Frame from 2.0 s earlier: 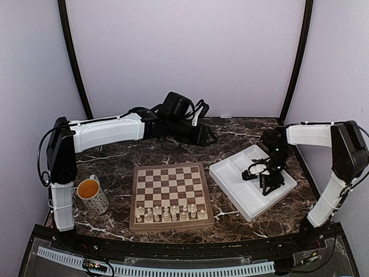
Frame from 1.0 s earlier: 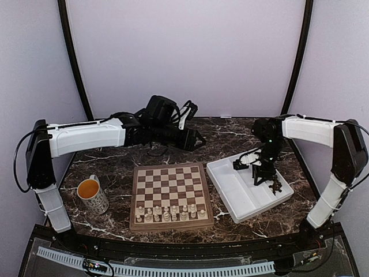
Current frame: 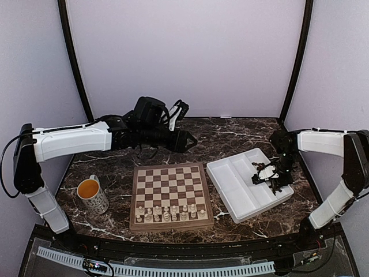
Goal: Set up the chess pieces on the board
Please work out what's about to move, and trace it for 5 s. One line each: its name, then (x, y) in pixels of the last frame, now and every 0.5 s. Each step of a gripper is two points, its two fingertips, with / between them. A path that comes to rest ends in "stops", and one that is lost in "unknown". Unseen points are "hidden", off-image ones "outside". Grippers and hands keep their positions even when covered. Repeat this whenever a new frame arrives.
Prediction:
robot's right gripper: (275, 189)/(273, 184) (275, 190)/(272, 183) (275, 191)/(271, 182) (274, 191)/(271, 183) (276, 187)/(275, 183) (277, 181)/(275, 175) (274, 187)/(272, 182) (276, 184)/(274, 178) (274, 183)/(271, 175) (270, 183)/(267, 176) (267, 183)/(265, 178)

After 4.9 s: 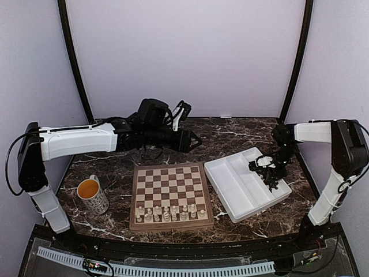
robot's left gripper: (191, 140)/(201, 143) (192, 141)/(202, 143) (193, 141)/(203, 143) (193, 141)/(203, 144) (193, 141)/(203, 144) (193, 141)/(203, 144) (193, 144)/(203, 146) (192, 150)/(201, 153) (191, 160)/(200, 164) (192, 167)/(201, 171) (192, 167)/(201, 172)
robot's right gripper: (267, 183)/(265, 178) (268, 179)/(267, 174) (271, 180)/(269, 173) (264, 185)/(261, 175) (260, 183)/(258, 177) (262, 183)/(261, 178) (264, 177)/(263, 174) (262, 175)/(262, 172) (260, 171)/(260, 168) (261, 174)/(262, 172) (257, 173)/(258, 171)

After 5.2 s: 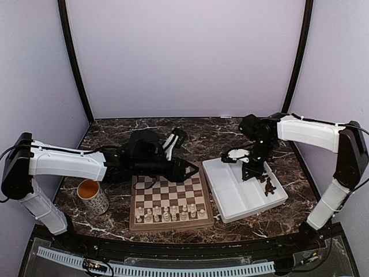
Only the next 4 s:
robot's left gripper: (188, 165)/(198, 169) (170, 159)/(181, 163) (162, 159)/(174, 163) (156, 162)/(167, 165) stops
robot's right gripper: (245, 179)/(245, 176) (234, 195)/(234, 193) (206, 194)/(205, 191) (201, 206)/(199, 199) (201, 204)/(200, 198) (201, 204)/(200, 201) (200, 205)/(200, 202) (200, 206)/(200, 201) (202, 204)/(201, 197)

